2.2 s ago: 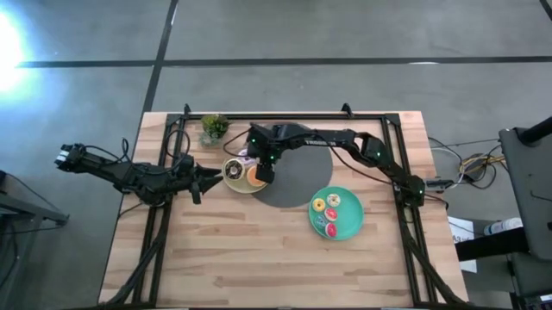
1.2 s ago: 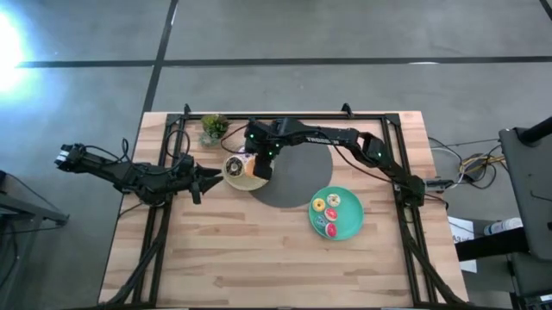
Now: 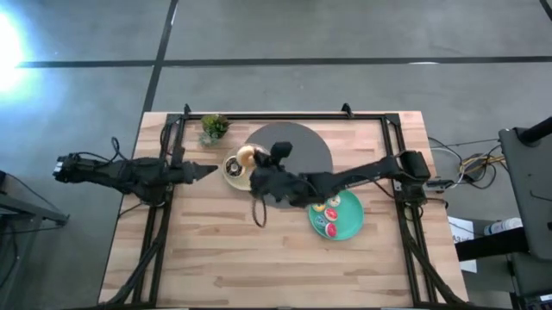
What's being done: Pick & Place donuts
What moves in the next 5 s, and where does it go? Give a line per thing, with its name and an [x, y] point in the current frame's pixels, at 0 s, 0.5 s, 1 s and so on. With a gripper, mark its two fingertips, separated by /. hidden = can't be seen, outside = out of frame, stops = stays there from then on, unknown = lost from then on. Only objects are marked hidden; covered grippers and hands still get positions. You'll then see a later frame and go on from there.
large pink frosted donut: [247, 156] [242, 154] [239, 155] [236, 152] [235, 151] [233, 151] [232, 150] [231, 150] [232, 149] [238, 150] [246, 153]
robot's left gripper: [217, 168]/[219, 168] [229, 167]/[226, 162] [231, 158]/[227, 152] [232, 158]/[226, 152] [233, 149]/[227, 142] [241, 152]/[234, 145] [237, 149]/[229, 143] [237, 153]/[229, 146] [237, 151]/[229, 145] [238, 148]/[235, 146] [243, 148]/[241, 147]
robot's right gripper: [256, 149]/[256, 149] [251, 150]/[251, 150] [247, 151]/[248, 151] [246, 147]/[247, 146] [243, 151]/[243, 151] [241, 148]/[241, 148] [241, 144]/[242, 144] [241, 139]/[241, 139] [240, 140]/[241, 139] [245, 140]/[245, 140] [253, 142]/[257, 138]

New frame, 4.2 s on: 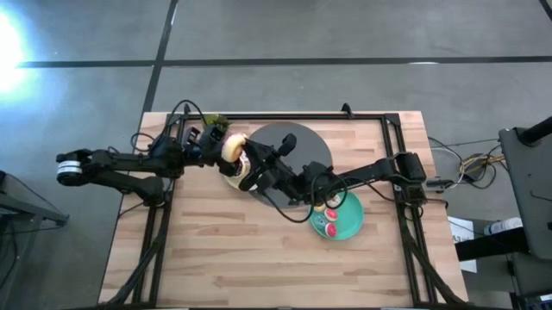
large pink frosted donut: [234, 148] [241, 151] [249, 154] [248, 163] [249, 167] [255, 166] [254, 171] stops
robot's left gripper: [238, 149]/[231, 144] [240, 148]/[239, 146] [245, 150]/[244, 148] [252, 167]/[252, 167] [243, 164]/[244, 164] [253, 164]/[254, 165] [247, 165]/[252, 169] [244, 154]/[250, 159] [231, 159]/[232, 164] [219, 174]/[217, 178] [199, 172]/[194, 178]
robot's right gripper: [242, 139]/[242, 139] [250, 138]/[250, 138] [251, 150]/[260, 143] [283, 152]/[297, 145] [286, 142]/[300, 137] [286, 138]/[300, 133] [286, 138]/[300, 133] [287, 135]/[301, 130] [272, 149]/[284, 144] [240, 184]/[243, 179] [298, 170]/[300, 161]

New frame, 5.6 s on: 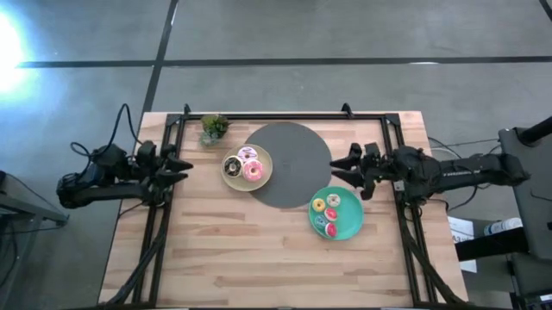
robot's left gripper: [198, 168]/[194, 175] [196, 168]/[194, 176] [204, 175]/[203, 181] [213, 173]/[210, 180] [215, 175]/[213, 183] [217, 189]/[215, 198] stops
robot's right gripper: [330, 175]/[328, 167] [341, 174]/[340, 167] [340, 181]/[340, 174] [340, 182]/[339, 176] [340, 182]/[339, 176] [340, 182]/[339, 176] [340, 182]/[339, 176] [340, 182]/[339, 176] [347, 186]/[346, 177] [351, 193]/[349, 183] [351, 195]/[349, 185]

